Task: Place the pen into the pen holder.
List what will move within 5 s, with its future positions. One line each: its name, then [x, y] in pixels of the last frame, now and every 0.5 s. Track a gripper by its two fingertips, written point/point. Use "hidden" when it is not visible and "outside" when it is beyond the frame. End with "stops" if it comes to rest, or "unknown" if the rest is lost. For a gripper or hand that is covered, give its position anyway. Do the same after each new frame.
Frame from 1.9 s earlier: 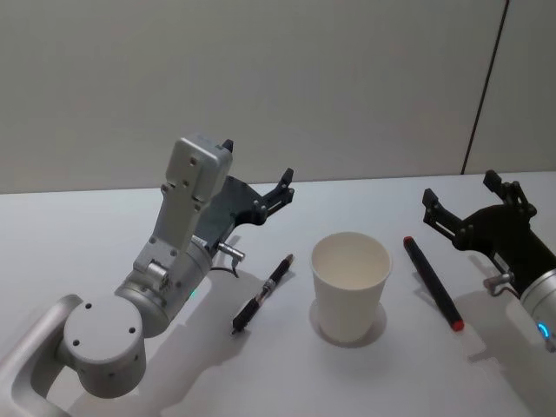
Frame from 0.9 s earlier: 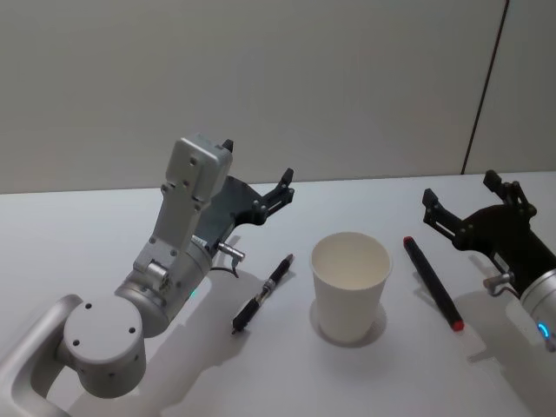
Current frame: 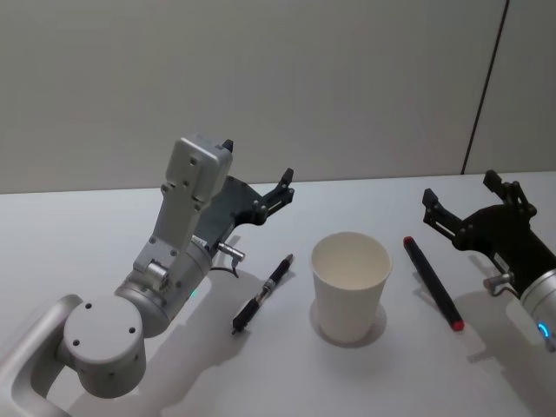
robot's right gripper: [427, 193]/[487, 174] [427, 193]/[487, 174] [418, 189]/[473, 168] [402, 193]/[449, 168] [402, 187]/[447, 159] [402, 189]/[448, 163] [411, 216]/[458, 196] [418, 244]/[467, 229] [410, 247]/[459, 233] [396, 251]/[444, 237] [387, 253]/[434, 238]

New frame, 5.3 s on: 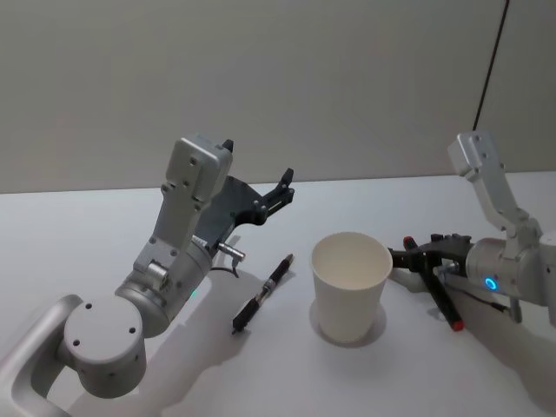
robot's right gripper: [385, 253]/[432, 239] [387, 252]/[427, 240] [388, 252]/[424, 241] [390, 252]/[422, 242] [392, 251]/[419, 243] [394, 251]/[417, 244] [397, 250]/[415, 244] [400, 249]/[413, 245] stops

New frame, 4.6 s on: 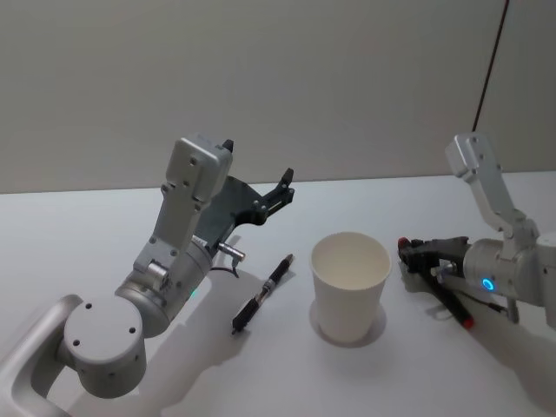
black marker with red ends: [435, 282] [435, 282] [434, 282] [421, 247] [419, 193] [427, 133] [431, 88] [410, 85] [374, 103] [355, 123] [338, 150]
robot's right gripper: [403, 249]/[411, 246] [403, 249]/[411, 246] [402, 248]/[411, 245] [388, 215]/[397, 212] [386, 154]/[395, 150] [398, 87]/[409, 83] [414, 23]/[426, 19] [381, 37]/[392, 31] [337, 56]/[348, 49] [312, 66]/[323, 58] [307, 102]/[317, 94]

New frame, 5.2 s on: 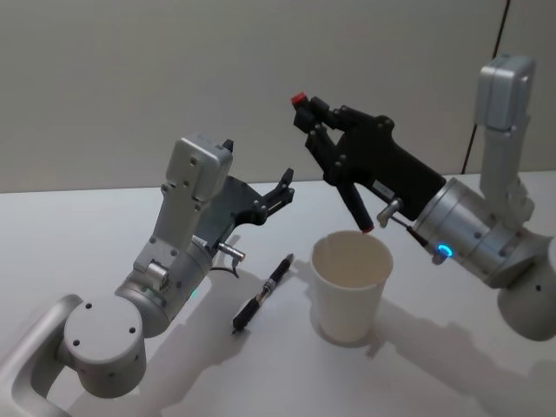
black marker with red ends: [333, 162] [312, 175] [319, 191] [325, 210] [324, 222] [326, 230] [329, 236] [328, 249] [323, 263] stops
robot's right gripper: [300, 112]/[309, 105] [279, 125]/[288, 118] [286, 145]/[295, 137] [292, 165]/[300, 158] [289, 178]/[298, 171] [291, 187]/[300, 180] [296, 193]/[304, 186] [291, 196]/[307, 183] [282, 202]/[319, 172] [330, 157]/[382, 120] [392, 131]/[449, 101]

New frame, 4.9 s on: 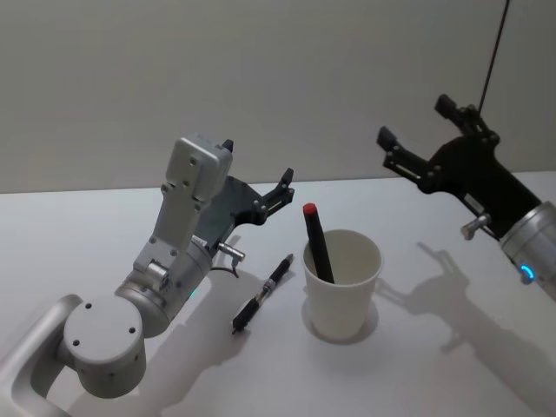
robot's right gripper: [382, 132]/[438, 100] [428, 141]/[488, 116] [470, 164]/[530, 144] [513, 188]/outside outside outside outside [521, 212]/outside [467, 202]/[526, 188] [430, 193]/[490, 175] [427, 193]/[487, 174]

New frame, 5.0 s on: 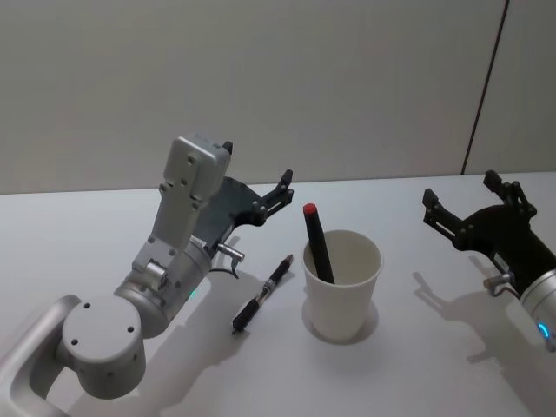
robot's left gripper: [230, 149]/[286, 176] [222, 168]/[277, 191] [218, 208]/[270, 231] [219, 232]/[269, 258] [218, 252]/[268, 276] [220, 269]/[269, 291] [223, 278]/[271, 301] [223, 283]/[271, 307] [231, 288]/[264, 305] [233, 290]/[260, 305] [235, 292]/[257, 304]

